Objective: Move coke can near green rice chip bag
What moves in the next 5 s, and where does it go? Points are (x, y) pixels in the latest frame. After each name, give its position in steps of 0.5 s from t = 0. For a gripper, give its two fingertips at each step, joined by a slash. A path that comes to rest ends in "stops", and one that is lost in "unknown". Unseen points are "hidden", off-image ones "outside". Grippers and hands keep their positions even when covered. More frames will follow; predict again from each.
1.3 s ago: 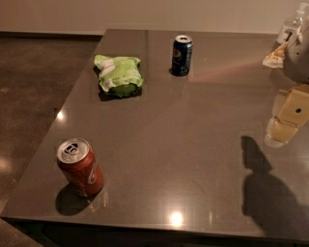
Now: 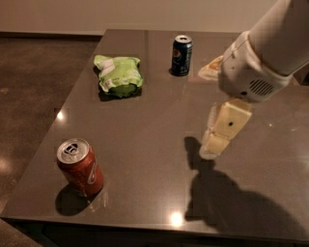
red coke can: (81, 167) (81, 167) (81, 167) (81, 167) (81, 167) (81, 167) (80, 166) (81, 159) (95, 137) (114, 112) (124, 98)
robot gripper: (206, 156)/(199, 74) (170, 174)/(166, 87) (138, 187)/(138, 96) (114, 197)/(117, 103) (94, 208)/(99, 113) (84, 207)/(89, 123) (76, 193)/(81, 133) (73, 175)/(79, 134) (87, 150)/(94, 115) (105, 121)/(112, 95) (116, 104)/(123, 83)

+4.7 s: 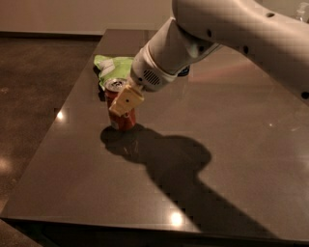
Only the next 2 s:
red coke can: (120, 104) (127, 95) (133, 85) (134, 84) (135, 86)
robot gripper: (112, 111)/(119, 89) (118, 100)/(126, 80) (125, 89)/(133, 71) (124, 90)/(133, 69) (124, 96)/(134, 68)

